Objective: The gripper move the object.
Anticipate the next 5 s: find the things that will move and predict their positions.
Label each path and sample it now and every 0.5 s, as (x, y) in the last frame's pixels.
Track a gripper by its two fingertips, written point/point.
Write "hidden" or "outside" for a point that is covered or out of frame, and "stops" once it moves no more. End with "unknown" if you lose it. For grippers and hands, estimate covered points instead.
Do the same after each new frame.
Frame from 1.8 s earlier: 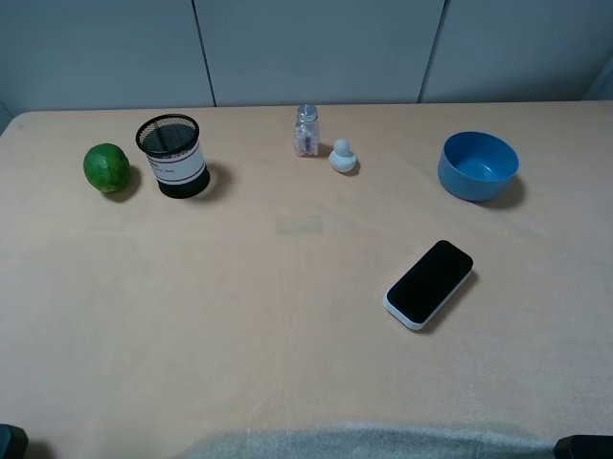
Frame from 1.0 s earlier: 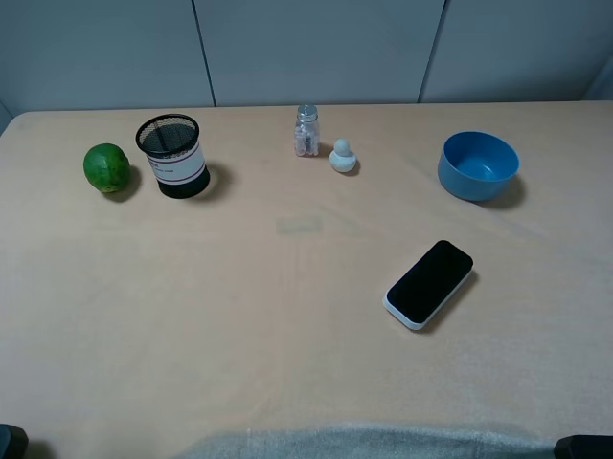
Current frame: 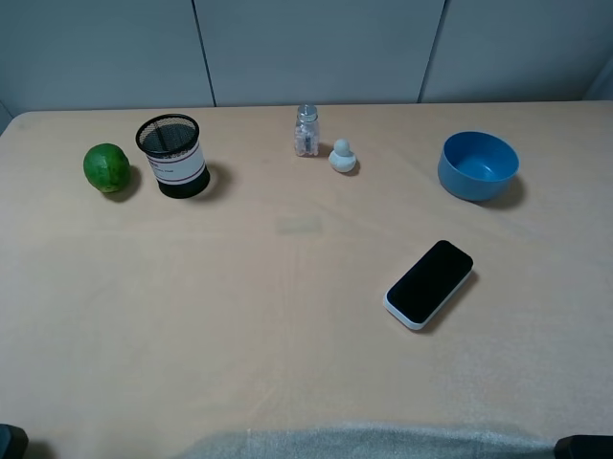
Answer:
black gripper: outside outside outside outside (549, 90)/(601, 98) (517, 119)/(577, 127) (484, 149)/(553, 156) (475, 167)/(539, 177) (470, 178)/(531, 190) (469, 180)/(528, 194) (470, 181)/(527, 194)

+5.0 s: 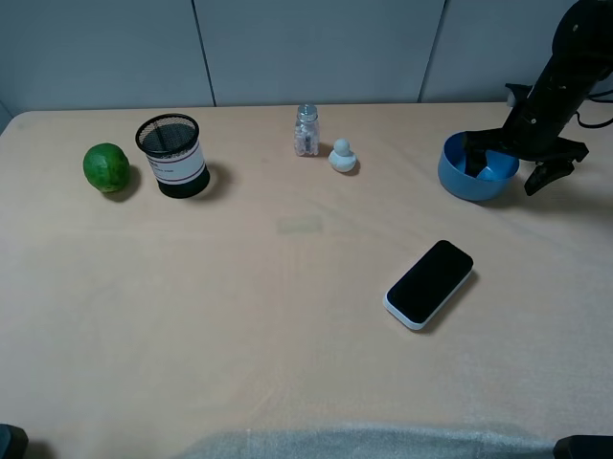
blue bowl: (478, 166) (476, 167) (473, 167) (471, 171) (470, 176) (476, 166) (495, 130) (526, 81) (511, 54) (423, 68) (365, 102)
black gripper: (469, 181)/(528, 194) (476, 184)/(518, 195) (484, 187)/(508, 196) (488, 189)/(499, 195) (489, 192)/(498, 196) (496, 183)/(506, 186) (518, 150)/(528, 153) (549, 108)/(561, 111) (537, 85)/(550, 87) (451, 93)/(465, 91) (396, 119)/(408, 114)

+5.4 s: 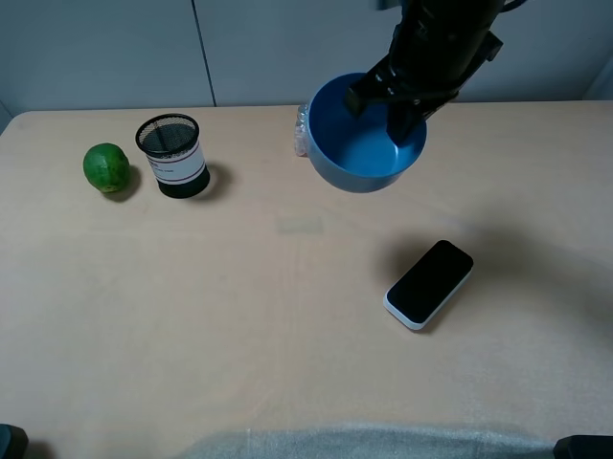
blue bowl: (366, 133) (362, 183) (365, 209) (366, 225) (366, 229) (366, 229) (367, 231) (368, 238) stops
black gripper: (396, 143)/(406, 139) (389, 186)/(398, 180) (390, 210)/(397, 205) (389, 225)/(396, 219) (388, 229)/(395, 223) (388, 229)/(395, 223) (390, 231)/(397, 225) (388, 240)/(395, 233) (376, 252)/(407, 226) (372, 256)/(413, 220) (375, 237)/(421, 199)

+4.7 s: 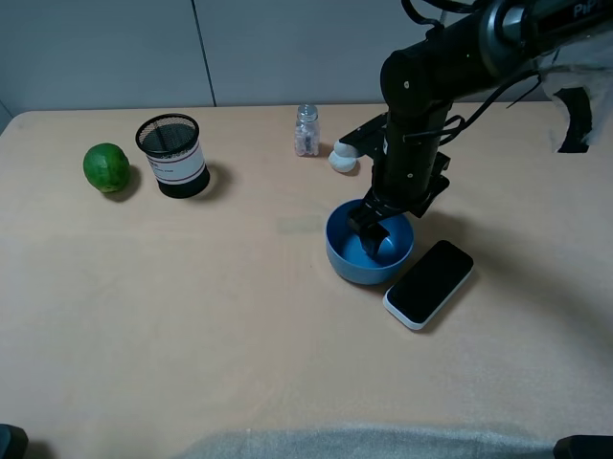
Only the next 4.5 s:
black gripper: (372, 256)/(414, 220) (378, 224)/(426, 186) (412, 155)/(479, 118) outside outside outside outside outside outside outside

